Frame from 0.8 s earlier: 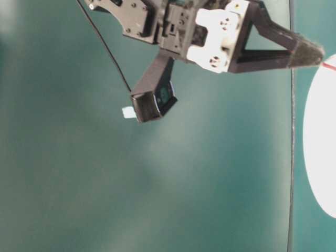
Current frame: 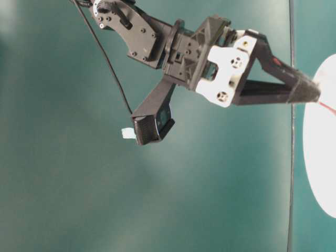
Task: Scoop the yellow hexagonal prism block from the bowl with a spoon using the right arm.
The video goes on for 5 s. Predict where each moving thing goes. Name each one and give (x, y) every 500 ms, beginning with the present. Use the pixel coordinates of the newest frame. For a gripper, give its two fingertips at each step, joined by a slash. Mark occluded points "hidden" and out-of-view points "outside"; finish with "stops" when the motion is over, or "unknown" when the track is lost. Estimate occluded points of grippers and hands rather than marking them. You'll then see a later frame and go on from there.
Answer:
red plastic spoon: (331, 110) (324, 128) (289, 109) (293, 72) (303, 60) (316, 55) (326, 56) (330, 72) (331, 96) (325, 124) (323, 128)
robot's right gripper: (313, 105)/(310, 94) (299, 125)/(298, 112) (245, 101)/(250, 91) (260, 44)/(265, 32) (264, 43)/(270, 29) (286, 41)/(290, 26) (301, 52)/(302, 36) (318, 68)/(318, 50) (314, 100)/(314, 81) (298, 129)/(301, 109) (303, 129)/(306, 109)

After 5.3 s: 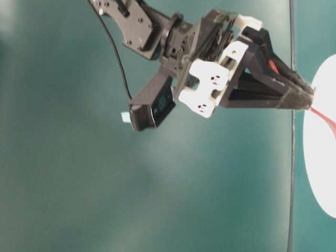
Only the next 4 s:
red plastic spoon: (324, 119) (307, 117) (276, 110) (239, 106) (225, 105) (220, 104) stops
yellow hexagonal prism block: hidden (310, 161) (281, 152) (242, 148) (226, 147) (222, 147) stops
robot's right gripper: (299, 117)/(304, 98) (283, 103)/(292, 86) (249, 89)/(266, 75) (208, 79)/(229, 69) (194, 75)/(215, 67) (190, 74)/(212, 66) stops

